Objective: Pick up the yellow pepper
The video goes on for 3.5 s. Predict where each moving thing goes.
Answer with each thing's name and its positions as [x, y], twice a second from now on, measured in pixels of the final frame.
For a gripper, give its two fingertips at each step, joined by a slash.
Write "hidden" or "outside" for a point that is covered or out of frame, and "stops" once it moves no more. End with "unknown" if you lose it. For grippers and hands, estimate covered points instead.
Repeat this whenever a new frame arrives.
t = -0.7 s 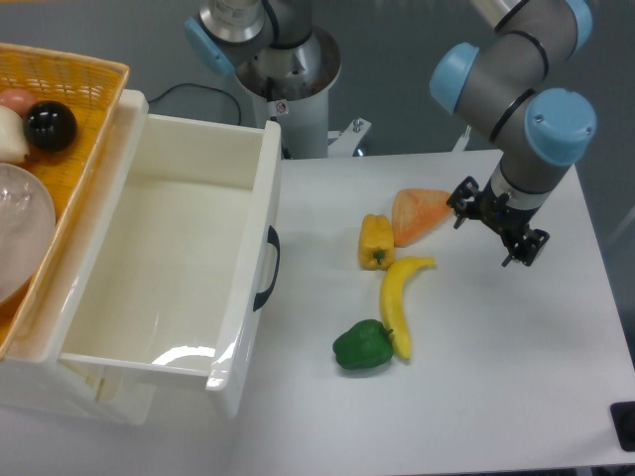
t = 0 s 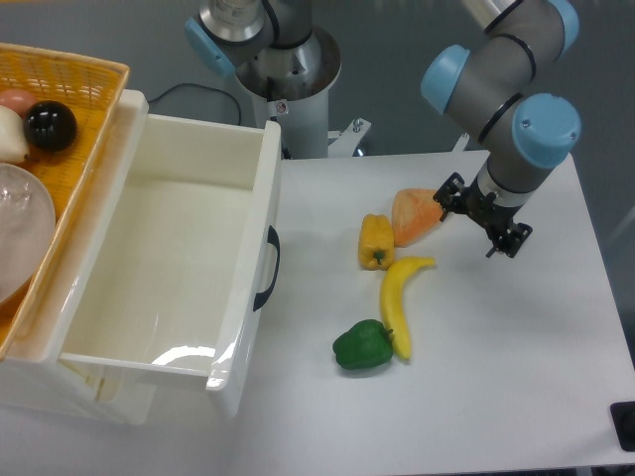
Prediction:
yellow bell pepper: [376, 242] [376, 242] [376, 242] [376, 242] [376, 242] [374, 243] [380, 247] [391, 250]
gripper: [485, 254]/[443, 221] [461, 230]/[417, 205] [421, 216]/[377, 197] [393, 229]/[348, 215] [399, 239]/[353, 224] [394, 241]/[352, 228] [380, 241]/[365, 237] [412, 249]/[399, 245]

